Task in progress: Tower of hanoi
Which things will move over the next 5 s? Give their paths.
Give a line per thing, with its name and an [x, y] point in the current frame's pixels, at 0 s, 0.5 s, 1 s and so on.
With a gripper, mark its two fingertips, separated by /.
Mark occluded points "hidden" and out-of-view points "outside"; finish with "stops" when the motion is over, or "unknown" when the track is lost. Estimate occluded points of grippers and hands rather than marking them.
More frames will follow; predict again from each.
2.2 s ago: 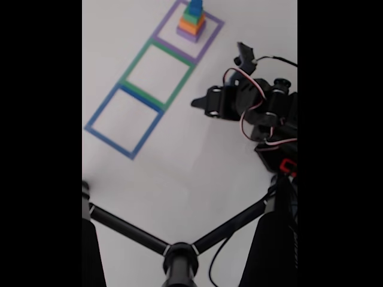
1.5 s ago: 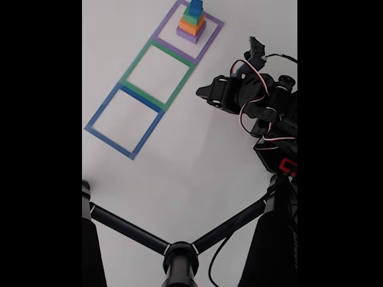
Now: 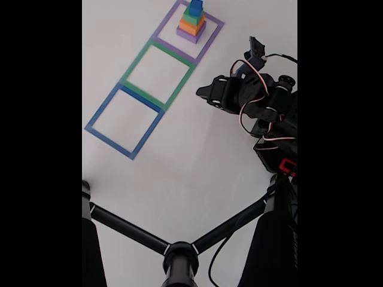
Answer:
black robot gripper: [196, 93]/[198, 91] [195, 95]/[197, 93] [192, 79]/[194, 77] [186, 51]/[190, 48] [181, 24]/[185, 19] [183, 8]/[190, 4] [191, 1]/[203, 0] [202, 0]/[219, 0] [216, 0]/[240, 0] [225, 0]/[251, 0] [206, 0]/[235, 0]

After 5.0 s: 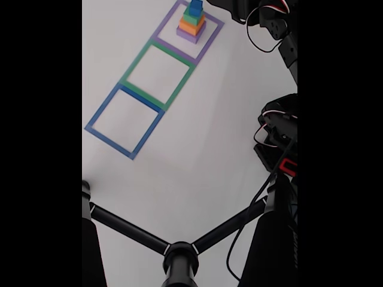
black robot gripper: [206, 0]/[235, 0] [195, 0]/[223, 0] [186, 7]/[215, 0] [179, 20]/[209, 4] [178, 23]/[208, 5] [178, 18]/[209, 1] [175, 14]/[205, 0] [171, 16]/[201, 0] [173, 16]/[200, 0] [181, 13]/[202, 3] [184, 12]/[202, 3]

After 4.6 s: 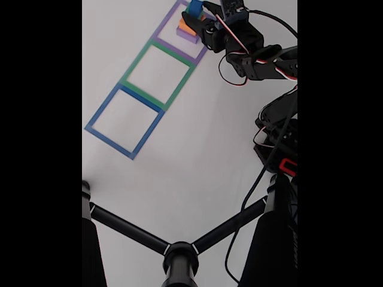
small blue cube: [196, 8] [195, 8] [193, 8] [191, 7] [188, 7] [196, 6] [206, 5] [205, 17] [160, 50] [168, 55] [171, 60]
black robot gripper: [183, 13]/[203, 3] [185, 12]/[202, 3] [186, 11]/[201, 4] [184, 11]/[199, 4] [183, 12]/[197, 5] [190, 12]/[204, 4] [200, 13]/[214, 4] [199, 26]/[214, 10] [156, 57]/[166, 42] [164, 61]/[175, 50] [167, 66]/[177, 56]

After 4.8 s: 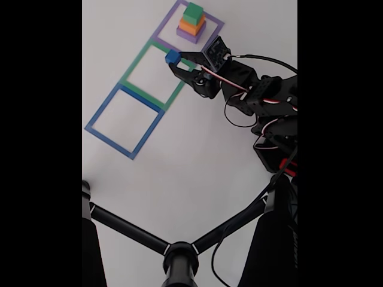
small blue cube: [173, 58] [167, 64] [162, 69] stops
black robot gripper: [169, 64]/[180, 54] [164, 70]/[173, 59] [159, 75]/[168, 65] [157, 79]/[167, 67] [158, 80]/[170, 63] [170, 62]/[176, 54] [206, 41]/[212, 33] [236, 23]/[248, 13] [215, 22]/[241, 2] [192, 19]/[223, 0] [184, 20]/[216, 0]

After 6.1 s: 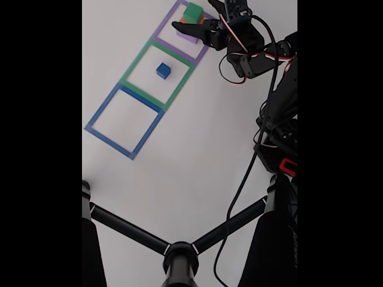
green block: [193, 14] [193, 14] [193, 14] [192, 14] [191, 14] [190, 14] [187, 11] [190, 14] [188, 32] [176, 59] [162, 86]
black robot gripper: [172, 23]/[206, 0] [171, 24]/[203, 2] [169, 24]/[199, 4] [178, 19]/[200, 8] [181, 19]/[200, 9] [181, 19]/[199, 9] [177, 17]/[196, 6] [181, 23]/[200, 9] [182, 44]/[200, 20] [171, 71]/[186, 44] [158, 99]/[168, 71]

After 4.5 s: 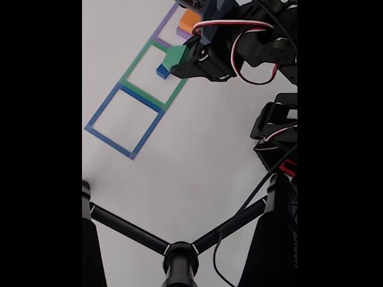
green block: [176, 59] [162, 86] [145, 104] [139, 112] [136, 115] [130, 117] stops
black robot gripper: [171, 71]/[186, 44] [158, 99]/[168, 71] [143, 115]/[151, 91] [135, 122]/[143, 101] [132, 124]/[138, 105] [127, 126]/[132, 107] [127, 127]/[132, 108] [126, 127]/[130, 106] [122, 118]/[126, 99] [170, 88]/[174, 76] [202, 70]/[206, 62]

